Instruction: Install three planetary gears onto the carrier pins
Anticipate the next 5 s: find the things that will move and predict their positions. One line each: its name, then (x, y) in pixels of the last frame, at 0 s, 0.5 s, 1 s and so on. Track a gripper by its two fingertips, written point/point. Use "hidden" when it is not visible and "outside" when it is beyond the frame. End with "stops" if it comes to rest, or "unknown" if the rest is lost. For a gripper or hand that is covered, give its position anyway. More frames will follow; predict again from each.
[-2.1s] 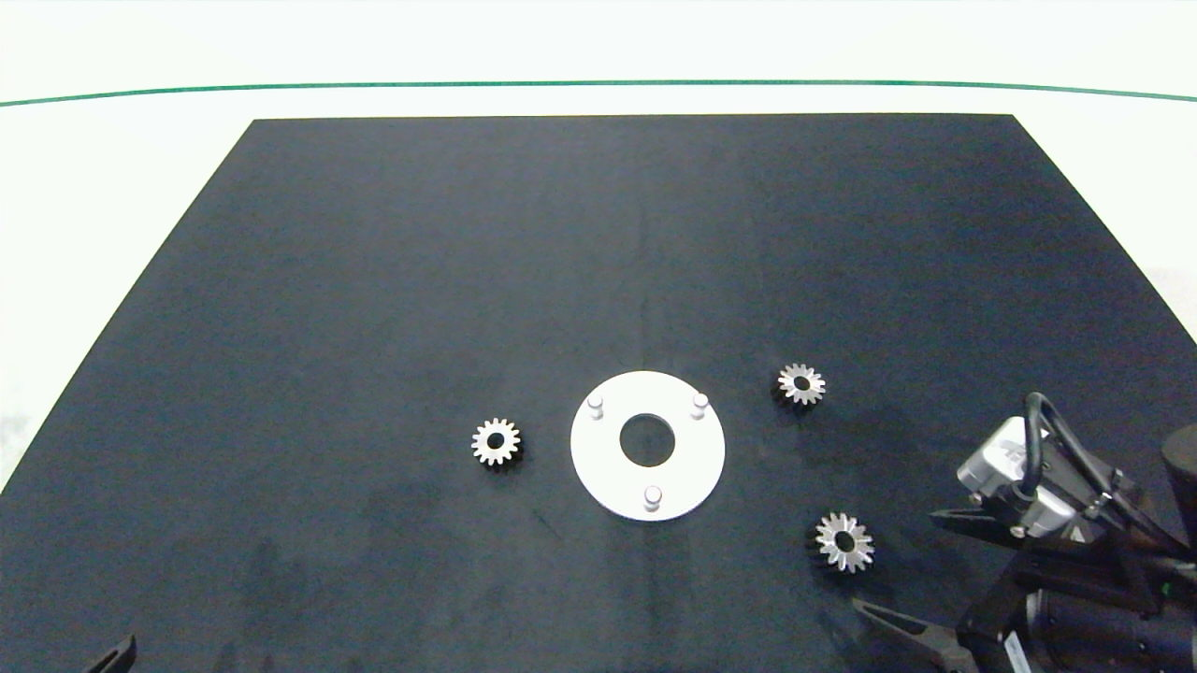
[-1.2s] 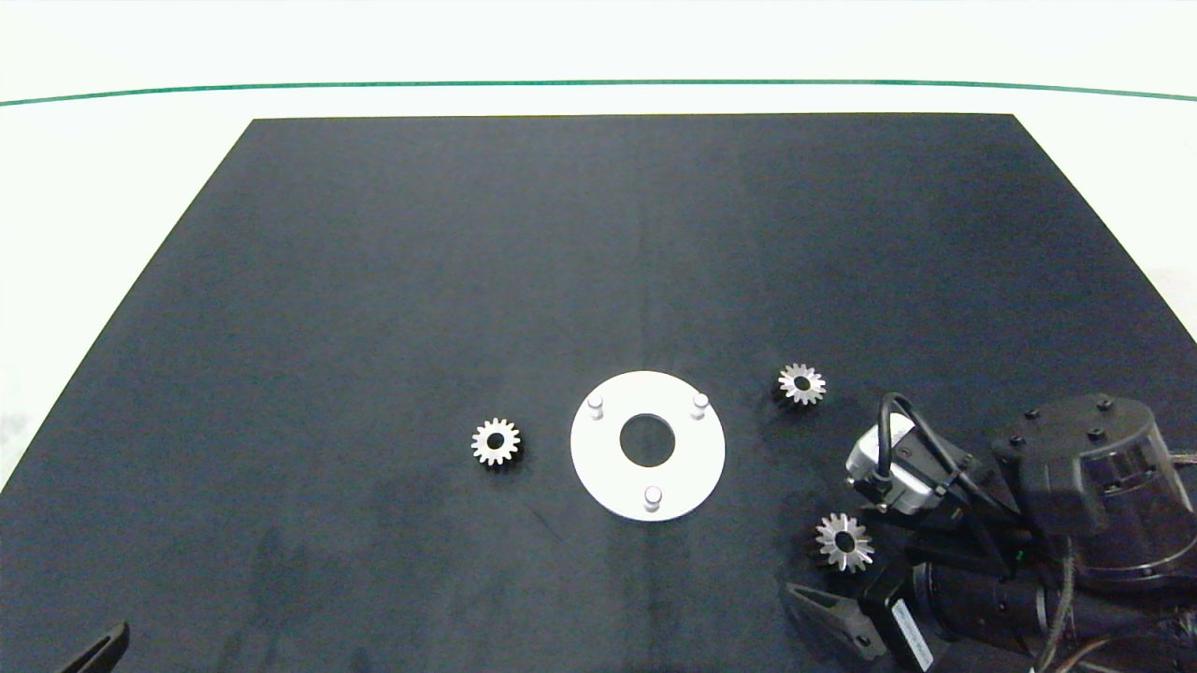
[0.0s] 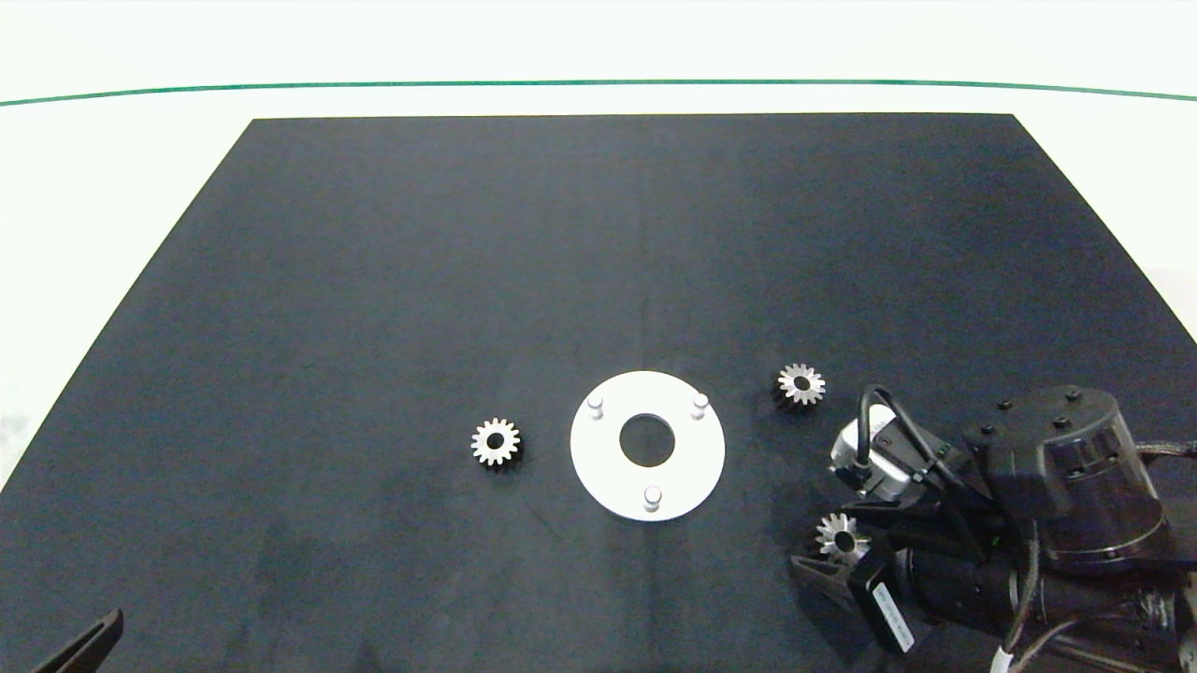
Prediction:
small silver gear: (844, 544) (844, 544) (844, 544) (844, 544) (847, 546) (852, 508) (804, 480) (722, 473) (677, 475) (653, 475) (653, 480)
robot's left gripper: outside/(108, 617) outside/(107, 613) outside/(105, 611) outside/(101, 605) outside/(98, 602) outside/(96, 600) outside/(91, 594) outside/(79, 593) outside/(63, 580) outside/(58, 575) outside/(56, 572)
robot's right gripper: (799, 555)/(841, 514) (806, 550)/(837, 520) (814, 546)/(833, 527) (821, 545)/(830, 536) (828, 535)/(831, 532) (826, 494)/(829, 491) (775, 473)/(778, 470) (698, 466)/(701, 462) (656, 466)/(659, 463) (638, 469)/(641, 466) (639, 476)/(642, 473)

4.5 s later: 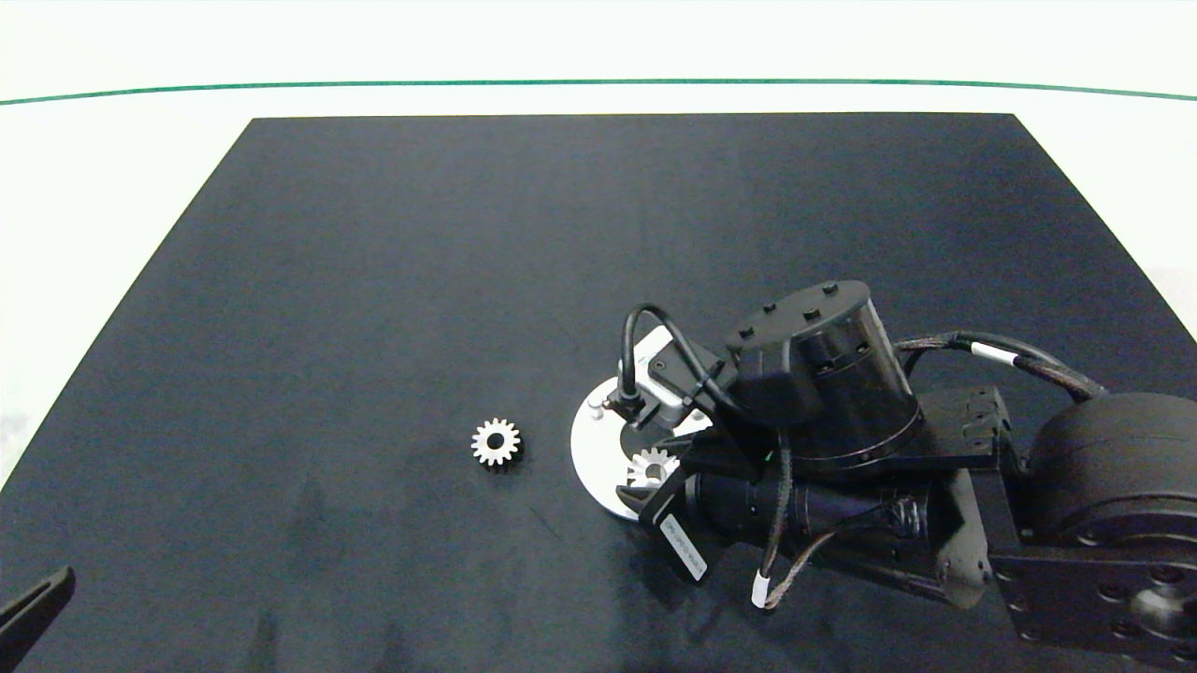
robot's left gripper: outside/(58, 575) outside/(56, 572) outside/(52, 566) outside/(46, 558) outside/(37, 550) outside/(39, 548) outside/(32, 541) outside/(34, 545) outside/(27, 541) stops
robot's right gripper: (638, 469)/(640, 466) (639, 476)/(642, 473) (637, 481)/(639, 478) (601, 522)/(677, 435) (654, 449)/(741, 370) (836, 373)/(923, 330) (812, 393)/(892, 351) (777, 402)/(852, 359) (762, 404)/(831, 363) (762, 397)/(819, 363) (766, 396)/(811, 369)

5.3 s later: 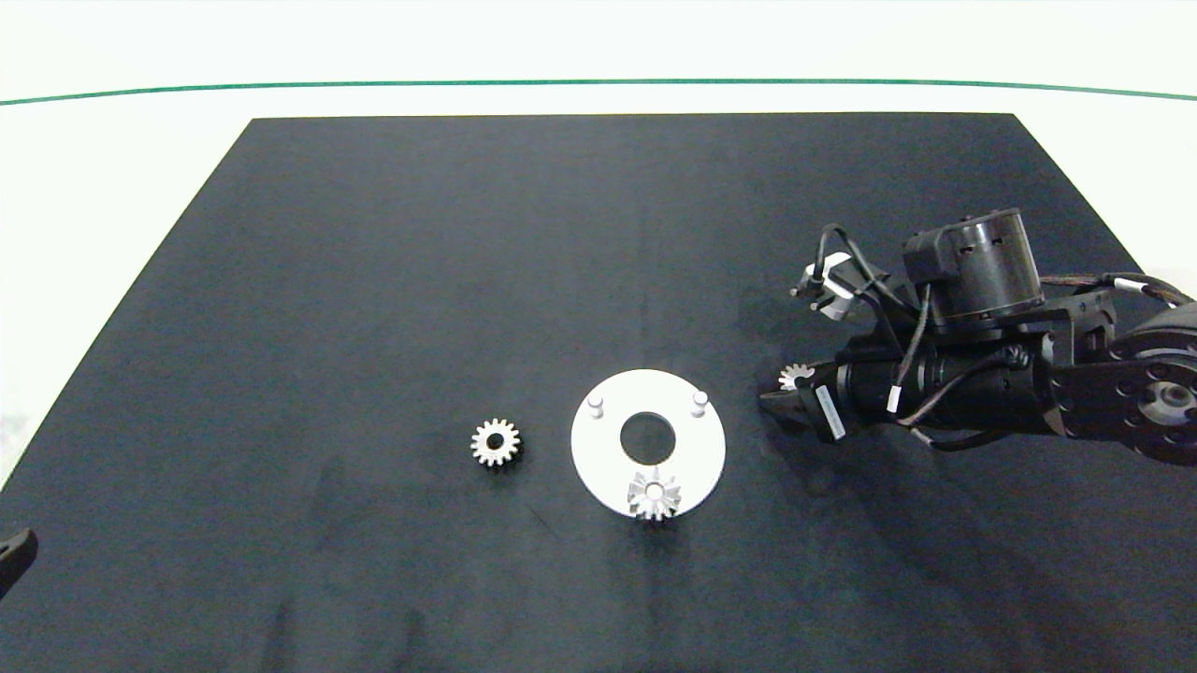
small silver gear: (800, 385) (800, 385) (799, 385) (799, 385) (796, 376) (773, 370) (730, 377) (708, 381) (700, 386) (703, 392) (703, 396)
robot's right gripper: (769, 395)/(807, 371) (773, 389)/(801, 372) (778, 386)/(795, 376) (783, 385)/(790, 380) (784, 378)/(784, 377) (764, 360)/(765, 360) (718, 366)/(718, 365) (697, 375)/(698, 374) (687, 382)/(687, 382) (692, 387)/(693, 387) (657, 416)/(730, 355)

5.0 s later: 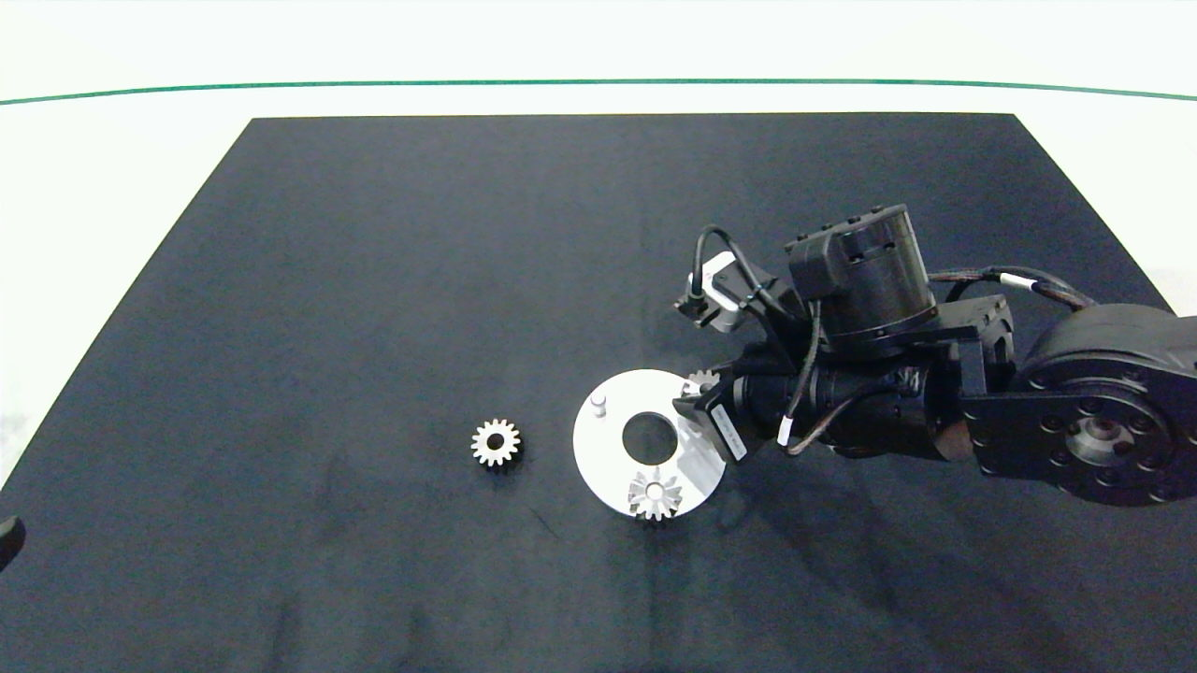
robot's left gripper: outside/(6, 526) outside/(16, 533) (18, 495)/(166, 552) (296, 436)/(397, 504) (380, 423)/(471, 488) (422, 417)/(507, 476) (446, 415)/(524, 468) (456, 422)/(519, 466) (460, 426)/(511, 462) (466, 431)/(504, 458) (470, 434)/(497, 452)
robot's right gripper: (657, 416)/(730, 355) (676, 411)/(753, 349) (904, 412)/(1006, 334) (1165, 461)/outside (1129, 530)/outside (1113, 525)/outside (1116, 525)/outside (1112, 524)/outside stops

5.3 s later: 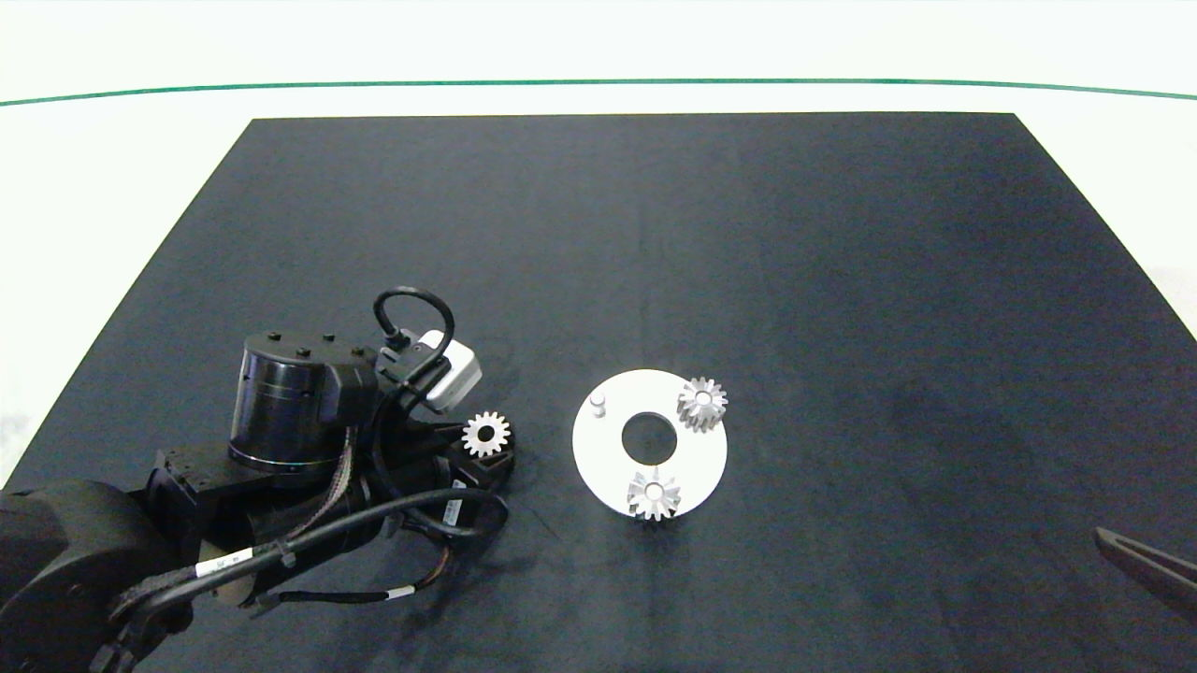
small silver gear: (486, 436) (486, 436) (486, 436) (479, 426) (489, 405) (528, 386) (574, 389) (590, 391) (599, 392) stops
robot's left gripper: (475, 437)/(493, 449) (480, 441)/(487, 446) (484, 442)/(484, 442) (476, 438)/(476, 438) (482, 404)/(482, 404) (528, 394)/(528, 394) (572, 395)/(572, 395) (587, 396)/(587, 396) stops
robot's right gripper: (1102, 530)/outside (1100, 532)/outside (1098, 536)/outside (1125, 500)/outside (1098, 538)/outside (1102, 535)/outside stops

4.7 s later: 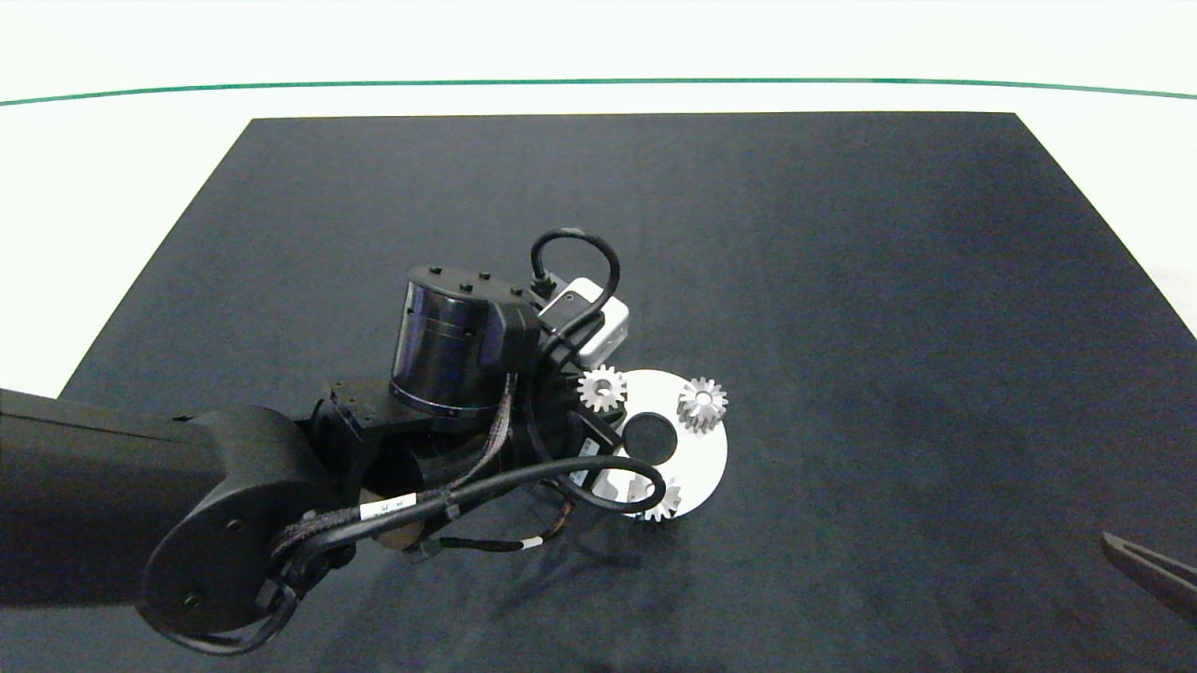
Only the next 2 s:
robot's left gripper: (597, 396)/(597, 396) (591, 398)/(591, 398) (557, 369)/(629, 428) (554, 363)/(635, 430) (519, 354)/(603, 422)

